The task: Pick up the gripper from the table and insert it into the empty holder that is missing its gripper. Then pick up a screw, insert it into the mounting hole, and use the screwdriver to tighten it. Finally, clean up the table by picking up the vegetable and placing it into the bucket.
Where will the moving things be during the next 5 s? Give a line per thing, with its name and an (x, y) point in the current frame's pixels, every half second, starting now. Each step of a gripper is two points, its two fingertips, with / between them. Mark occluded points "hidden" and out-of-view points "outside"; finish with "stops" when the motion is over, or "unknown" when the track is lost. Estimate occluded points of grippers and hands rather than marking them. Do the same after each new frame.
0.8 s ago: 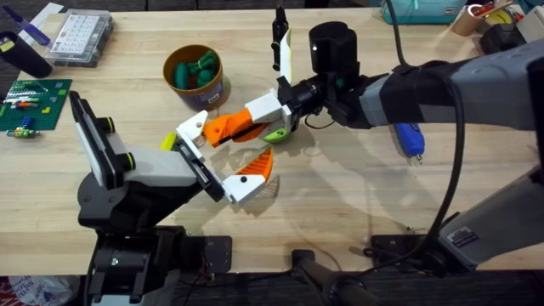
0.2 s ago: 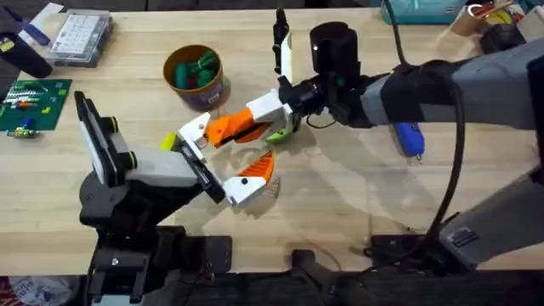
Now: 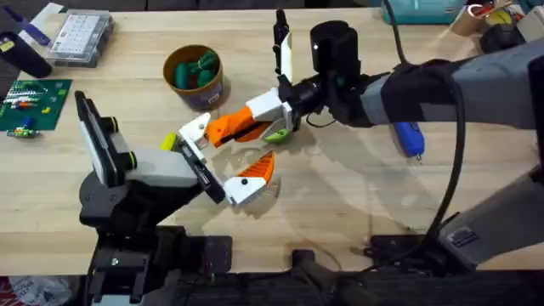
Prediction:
orange gripper finger: (225, 131) (228, 128) (231, 127) (229, 128) (229, 132) (230, 136) (232, 140) (238, 148) (238, 150) (231, 140) (224, 133)
left gripper: (250, 130)/(273, 150) (252, 124)/(275, 154) (255, 121)/(276, 156) (253, 124)/(274, 155) (254, 129)/(275, 158) (256, 136)/(277, 164) (258, 142)/(279, 167) (264, 156)/(283, 180) (265, 160)/(284, 182) (258, 147)/(279, 165) (250, 137)/(273, 153)
right gripper: (214, 144)/(233, 140) (217, 139)/(235, 134) (219, 137)/(236, 132) (214, 138)/(232, 135) (210, 143)/(228, 140) (207, 148)/(224, 148) (207, 150)/(221, 155) (211, 147)/(231, 152) (221, 136)/(241, 147) (239, 125)/(252, 143) (232, 134)/(245, 149)

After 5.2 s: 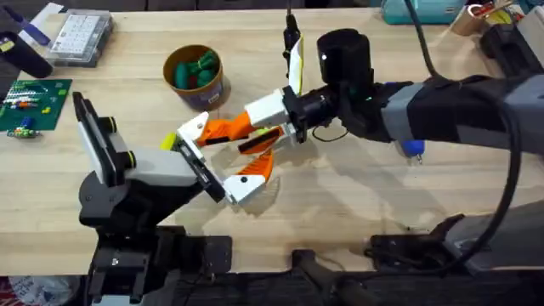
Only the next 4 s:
left gripper: (247, 133)/(271, 149) (246, 123)/(273, 152) (247, 119)/(276, 157) (249, 121)/(277, 159) stops
right gripper: (227, 139)/(240, 152) (232, 139)/(237, 145) (234, 139)/(236, 143) (235, 135)/(240, 142) (236, 126)/(245, 139) (237, 124)/(246, 137) (236, 128)/(242, 134) (233, 128)/(240, 134) (231, 128)/(239, 135)

